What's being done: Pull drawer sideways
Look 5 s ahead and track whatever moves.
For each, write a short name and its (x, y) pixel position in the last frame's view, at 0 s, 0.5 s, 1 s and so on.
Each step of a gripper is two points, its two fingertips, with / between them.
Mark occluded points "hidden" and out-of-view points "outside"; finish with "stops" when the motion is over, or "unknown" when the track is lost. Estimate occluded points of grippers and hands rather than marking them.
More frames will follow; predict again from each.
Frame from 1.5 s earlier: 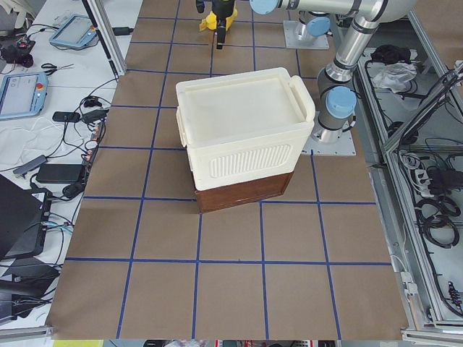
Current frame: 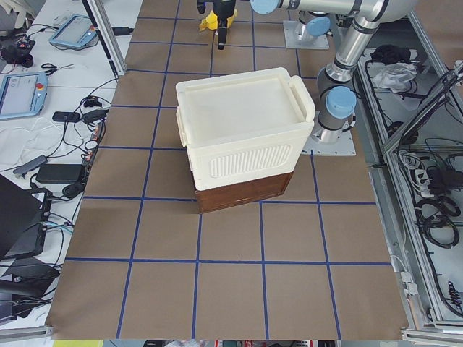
black gripper: (221, 50)/(221, 45) (220, 61)/(221, 56) (220, 72)/(220, 67) (220, 84)/(220, 79) (222, 98)/(222, 92) (224, 112)/(224, 105) (226, 118)/(226, 112) (226, 121)/(226, 116) stops

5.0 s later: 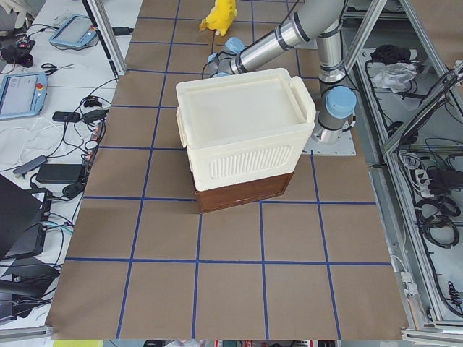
black gripper: (226, 122)/(226, 119) (226, 121)/(226, 117) (226, 119)/(226, 115) (226, 117)/(226, 113) (226, 113)/(226, 109) (227, 110)/(227, 106) (227, 107)/(227, 104) (227, 105)/(227, 101) (227, 104)/(227, 100) (227, 102)/(227, 98) (227, 100)/(227, 95)

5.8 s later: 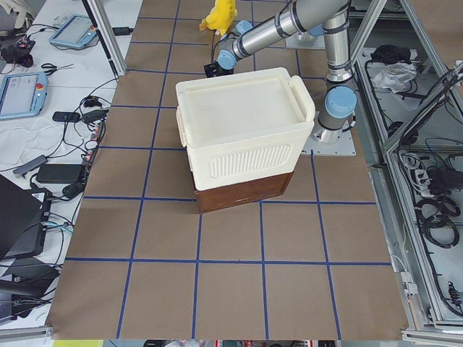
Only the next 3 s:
black gripper: (227, 100)/(227, 93) (226, 96)/(226, 89) (225, 82)/(225, 76) (225, 67)/(225, 61) (224, 56)/(224, 51) (223, 53)/(223, 47) (222, 51)/(222, 46)

